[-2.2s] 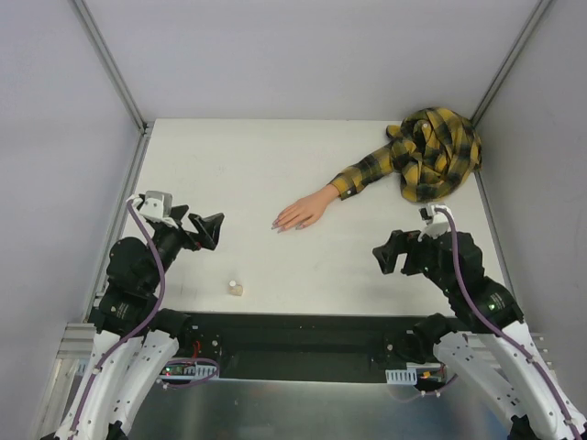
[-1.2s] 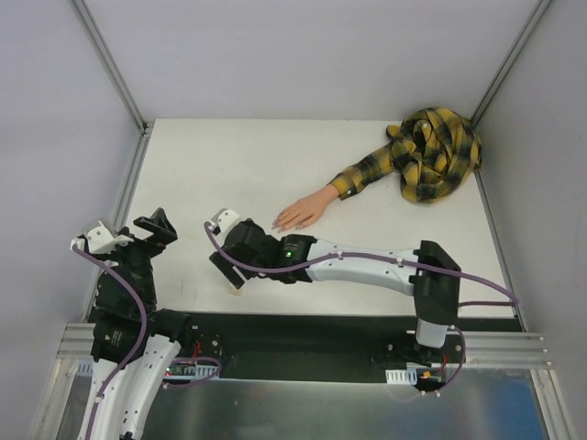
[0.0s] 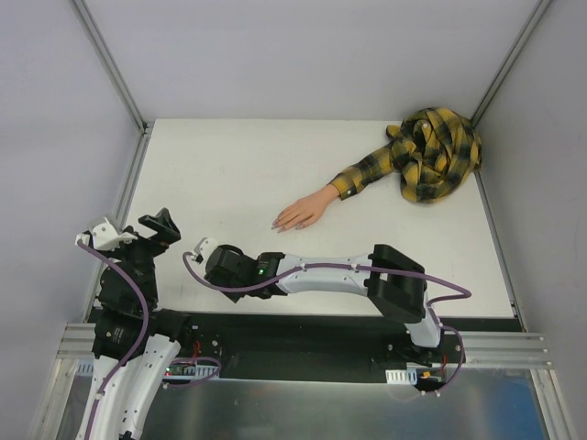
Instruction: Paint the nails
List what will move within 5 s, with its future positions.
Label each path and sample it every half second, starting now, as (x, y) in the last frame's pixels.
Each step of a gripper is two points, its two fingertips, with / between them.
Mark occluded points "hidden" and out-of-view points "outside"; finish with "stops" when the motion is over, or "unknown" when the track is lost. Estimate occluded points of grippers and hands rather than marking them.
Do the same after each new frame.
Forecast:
beige nail polish bottle: hidden hidden hidden hidden hidden hidden (323, 254) (328, 258) (300, 268) (295, 262) (292, 248)
robot's left gripper: (128, 226)/(163, 209) (130, 225)/(166, 209) (134, 224)/(169, 208) (138, 222)/(174, 208) (139, 222)/(175, 208) (142, 221)/(178, 208) (223, 204)/(250, 209) (299, 240)/(300, 262) (302, 255)/(297, 275) (300, 261)/(297, 274) (300, 261)/(299, 266)
robot's right gripper: (228, 289)/(235, 279) (227, 287)/(233, 279) (229, 286)/(233, 280) (229, 286)/(233, 279) (231, 286)/(235, 281) (244, 284)/(246, 281) (321, 251)/(325, 249) (335, 249)/(338, 247) (305, 260)/(308, 256) (300, 255)/(303, 252) (298, 252)/(301, 249)

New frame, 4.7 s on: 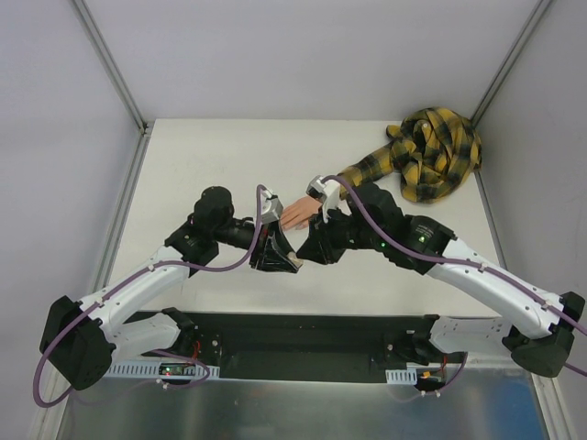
beige nail polish bottle: (294, 260) (291, 239) (281, 227) (278, 227) (283, 245) (287, 258) (280, 239) (275, 229) (280, 244) (282, 253) (278, 235)
white brush cap: hidden (297, 227) hidden hidden hidden (294, 247) hidden hidden (289, 244) (290, 243) (282, 226)
robot's left gripper: (301, 260)/(299, 269) (299, 247)/(299, 253) (285, 227)/(288, 232) (284, 226)/(287, 231) (288, 238)/(290, 244) (292, 265)/(291, 271) (286, 235)/(288, 240) (282, 228)/(285, 234) (286, 238)/(287, 244) (289, 259)/(288, 265) (282, 232)/(284, 238)
robot's right gripper: (298, 253)/(301, 250) (295, 244)/(309, 235) (284, 216)/(304, 213) (277, 214)/(287, 213) (283, 223)/(286, 222) (286, 255)/(286, 252) (285, 225)/(307, 217) (278, 221)/(295, 218) (282, 227)/(284, 226) (284, 252)/(285, 247) (286, 225)/(310, 217)

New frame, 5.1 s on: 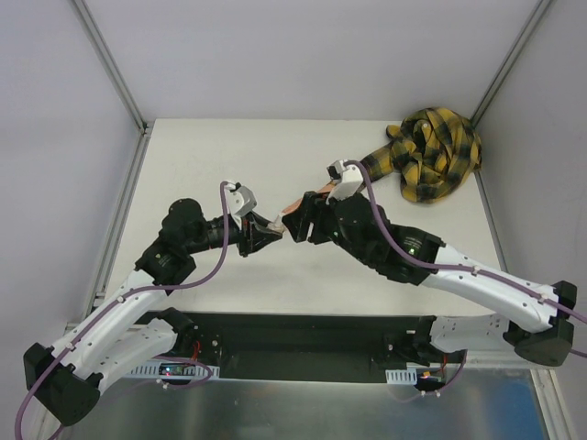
beige nail polish bottle: (276, 227) (269, 225) (275, 238) (282, 252) (280, 239) hidden (278, 239) (279, 249) (273, 240) (268, 232) (273, 241)
white brush cap: (279, 219) hidden hidden hidden (288, 230) hidden (283, 227) (282, 237) hidden hidden hidden
robot's left gripper: (279, 227)/(282, 233) (277, 224)/(280, 229) (278, 227)/(281, 232) (290, 255)/(289, 261) (285, 238)/(287, 244) (278, 227)/(281, 233) (283, 240)/(285, 246) (288, 262)/(287, 269) (282, 236)/(284, 243) (279, 231)/(281, 237) (286, 252)/(287, 259)
robot's right gripper: (284, 217)/(306, 214) (271, 211)/(290, 210) (273, 215)/(277, 214) (277, 247)/(278, 244) (274, 238)/(295, 225) (270, 221)/(284, 219) (275, 231)/(277, 229) (275, 253)/(275, 250) (272, 227)/(293, 215) (267, 224)/(282, 217) (282, 243)/(283, 240)

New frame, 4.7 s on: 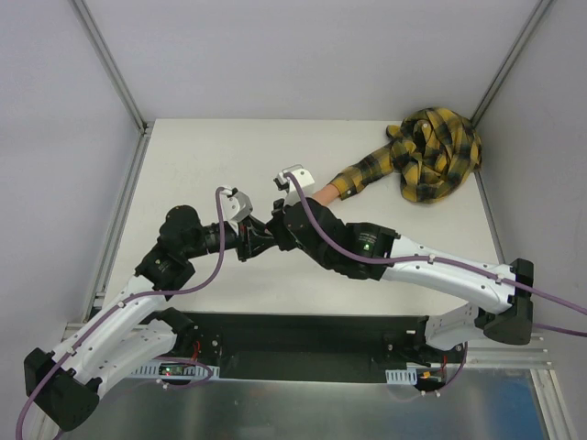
beige nail polish bottle: (268, 232) (276, 246) (275, 239) (270, 226) (269, 227) (276, 249) (281, 257) (277, 241) (277, 246) (279, 260) (278, 257)
white brush cap: hidden hidden (280, 230) hidden hidden hidden hidden hidden hidden (285, 247) hidden
robot's left gripper: (279, 232)/(281, 238) (287, 258)/(287, 264) (282, 235)/(284, 242) (275, 225)/(279, 231) (275, 227)/(279, 233) (283, 244)/(285, 250) (288, 267)/(287, 274) (284, 241)/(286, 248) (282, 236)/(284, 242) (285, 267)/(284, 274) (286, 255)/(286, 262)
robot's right gripper: (272, 221)/(275, 220) (279, 250)/(281, 247) (286, 227)/(302, 218) (274, 216)/(300, 212) (273, 214)/(291, 213) (274, 233)/(277, 231) (277, 260)/(278, 254) (275, 224)/(298, 215) (278, 226)/(282, 225) (276, 260)/(276, 257) (268, 256)/(284, 236)

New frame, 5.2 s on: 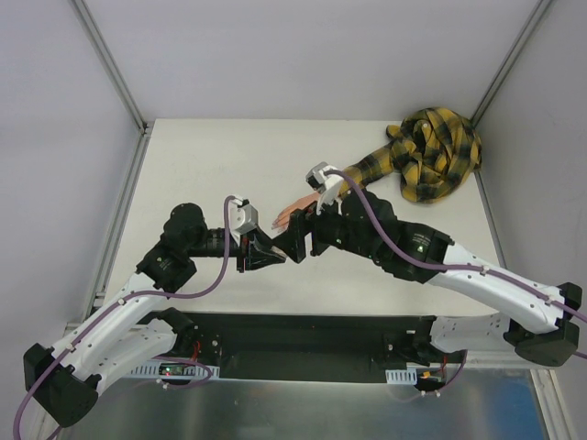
beige nail polish bottle: (278, 251) (274, 247) (283, 271) (278, 251) (274, 241) (275, 243) (276, 254) stops
robot's left gripper: (285, 250)/(286, 257) (284, 244)/(285, 251) (288, 271)/(286, 278) (287, 253)/(287, 260) (279, 233)/(281, 240) (280, 240)/(283, 247) (285, 257)/(285, 264) (285, 256)/(285, 264) (285, 254)/(285, 262) stops
robot's right gripper: (274, 239)/(296, 223) (272, 234)/(284, 228) (276, 263)/(277, 259) (277, 248)/(293, 231) (272, 231)/(291, 223) (277, 231)/(279, 230) (275, 258)/(283, 242) (278, 242)/(291, 229) (277, 247)/(286, 238) (280, 247)/(283, 243) (286, 240)/(289, 237)

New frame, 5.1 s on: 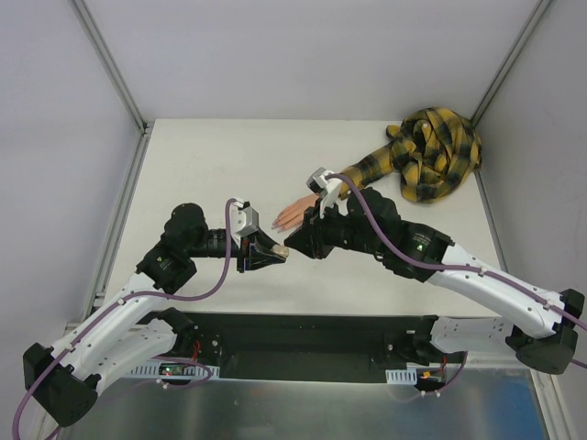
beige nail polish bottle: (280, 251) (281, 251) (280, 249) (279, 236) (272, 196) (272, 173) (263, 166) (264, 169) (266, 173) stops
robot's left gripper: (285, 250)/(286, 258) (286, 250)/(286, 258) (286, 250)/(287, 258) (285, 243)/(286, 250) (270, 187)/(276, 192) (273, 166)/(279, 169) (265, 167)/(270, 170) (267, 172)/(273, 176) stops
robot's right gripper: (286, 240)/(289, 237) (287, 239)/(291, 235) (289, 237)/(293, 233) (302, 229)/(305, 226) (337, 224)/(341, 224) (306, 230)/(310, 228) (296, 219)/(300, 217) stops

